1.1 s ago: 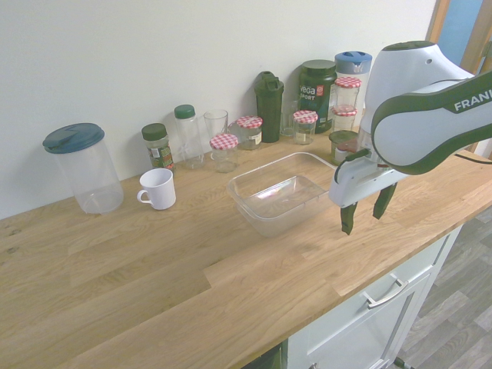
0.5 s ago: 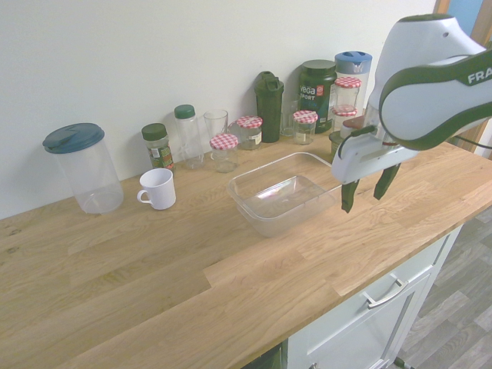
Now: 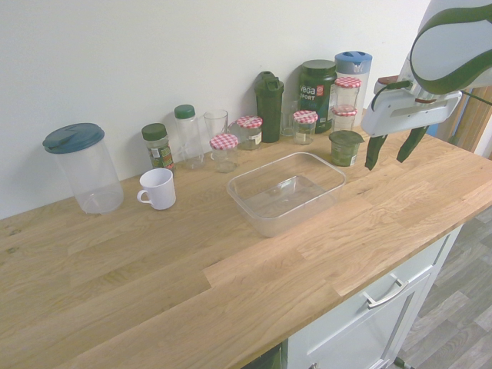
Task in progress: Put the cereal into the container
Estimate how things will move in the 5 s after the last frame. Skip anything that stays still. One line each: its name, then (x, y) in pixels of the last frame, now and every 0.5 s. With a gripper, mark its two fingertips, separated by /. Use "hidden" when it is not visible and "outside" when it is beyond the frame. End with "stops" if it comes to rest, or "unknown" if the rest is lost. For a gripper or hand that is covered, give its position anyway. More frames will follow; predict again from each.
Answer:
small green cereal cup: (345, 148) (345, 148) (345, 148) (345, 148) (346, 147) (347, 143) (348, 139) (336, 115) (316, 130) (302, 156) (289, 179)
robot gripper: (369, 169)/(400, 161) (363, 159)/(392, 156) (347, 161)/(375, 158) (336, 161)/(363, 159) (335, 157)/(360, 155) (335, 153)/(360, 151) (336, 149)/(360, 148) (322, 126)/(349, 124) (301, 143)/(331, 138) (289, 168)/(317, 163) (277, 190)/(305, 184)

